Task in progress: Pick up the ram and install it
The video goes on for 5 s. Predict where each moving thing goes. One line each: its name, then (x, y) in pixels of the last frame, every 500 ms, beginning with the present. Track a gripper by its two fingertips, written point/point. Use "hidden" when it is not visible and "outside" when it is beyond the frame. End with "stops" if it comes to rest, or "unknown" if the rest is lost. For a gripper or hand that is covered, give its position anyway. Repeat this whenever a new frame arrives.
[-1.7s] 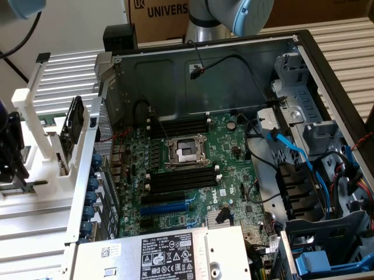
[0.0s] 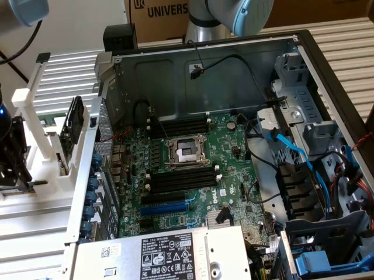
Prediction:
green RAM stick: (20, 188) (20, 188) (20, 188) (20, 188) (20, 188) (20, 188) (20, 187) (18, 184) (17, 180) (14, 176) (10, 170)
black robot gripper: (26, 190)/(30, 181) (28, 191)/(31, 183) (29, 192)/(31, 184) (29, 192)/(31, 184) (29, 190)/(31, 186) (29, 190)/(30, 187) (29, 188)/(30, 185) (27, 183)/(28, 180) (24, 179)/(26, 176) (21, 174)/(22, 171) (17, 168)/(18, 166)

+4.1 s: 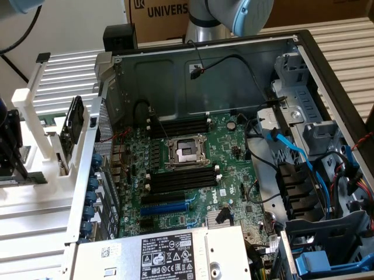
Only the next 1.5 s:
green RAM stick: (16, 180) (13, 175) (9, 168) (4, 158)
black robot gripper: (24, 178)/(25, 176) (20, 173)/(21, 170) (16, 167)/(17, 164) (10, 157)/(12, 154)

